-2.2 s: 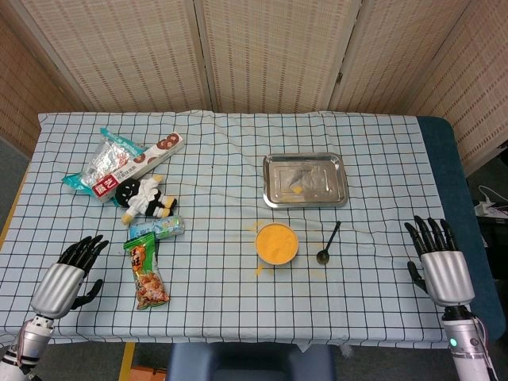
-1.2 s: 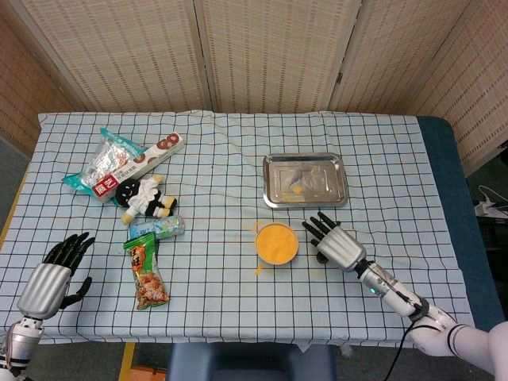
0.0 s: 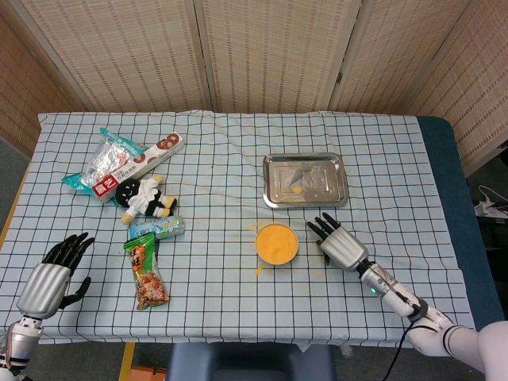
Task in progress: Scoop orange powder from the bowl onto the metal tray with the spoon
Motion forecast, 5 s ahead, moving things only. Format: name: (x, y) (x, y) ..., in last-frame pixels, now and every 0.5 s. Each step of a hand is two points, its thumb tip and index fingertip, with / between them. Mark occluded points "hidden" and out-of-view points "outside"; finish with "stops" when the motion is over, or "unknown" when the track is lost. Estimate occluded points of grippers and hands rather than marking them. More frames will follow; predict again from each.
black spoon: (330, 244) (334, 244) (331, 230) (312, 225) (296, 227) (286, 225) stops
right robot hand: (329, 248)/(318, 243) (332, 245)/(321, 241) (329, 232)/(320, 225) (308, 225)/(299, 218) (293, 229)/(283, 221) (283, 230)/(272, 223) (287, 230)/(277, 222) (295, 223)/(284, 212) (304, 218)/(296, 203) stops

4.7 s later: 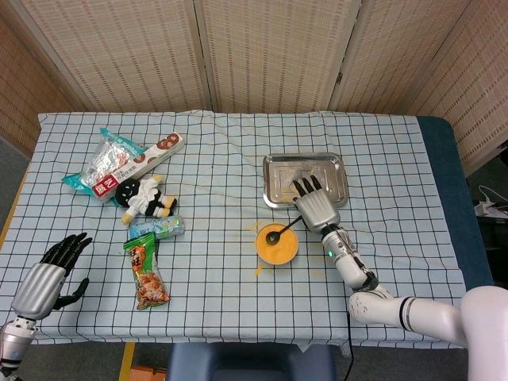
right robot hand: (304, 217)/(296, 202) (304, 217)/(297, 203) (304, 217)/(297, 203) (305, 218)/(297, 204) (304, 219)/(297, 204) (303, 219)/(296, 205) (300, 218)/(294, 204) (299, 217)/(292, 205) (303, 223)/(297, 211) (308, 229)/(303, 217) (306, 221)/(302, 210)

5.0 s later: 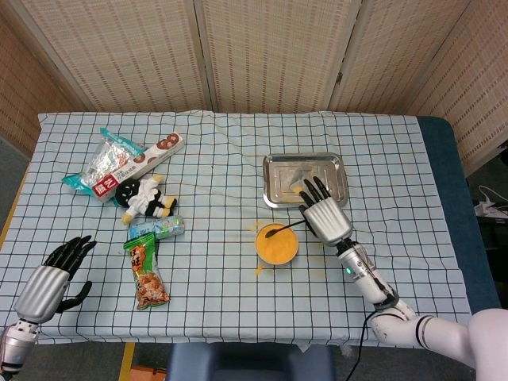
black spoon: (286, 227) (289, 234) (289, 237) (294, 244) (295, 240) (290, 234) (293, 245) (287, 234) (286, 228) (286, 235) (287, 234)
right robot hand: (306, 221)/(302, 210) (308, 230)/(304, 219) (309, 231)/(305, 220) (316, 238)/(313, 226) (316, 231)/(312, 220) (311, 228)/(309, 217) (315, 238)/(312, 227) (309, 229)/(307, 218) (308, 224)/(306, 213) (307, 232)/(304, 222) (309, 232)/(307, 222)

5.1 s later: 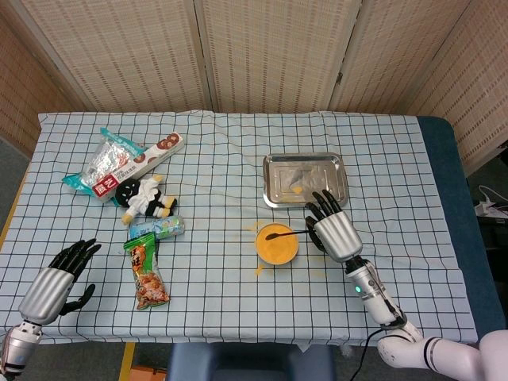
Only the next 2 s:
black spoon: (287, 233) (290, 214) (305, 192) stops
right robot hand: (310, 231)/(308, 221) (314, 215)/(314, 205) (327, 194)/(326, 175) (331, 199)/(328, 165) (337, 208)/(331, 170)

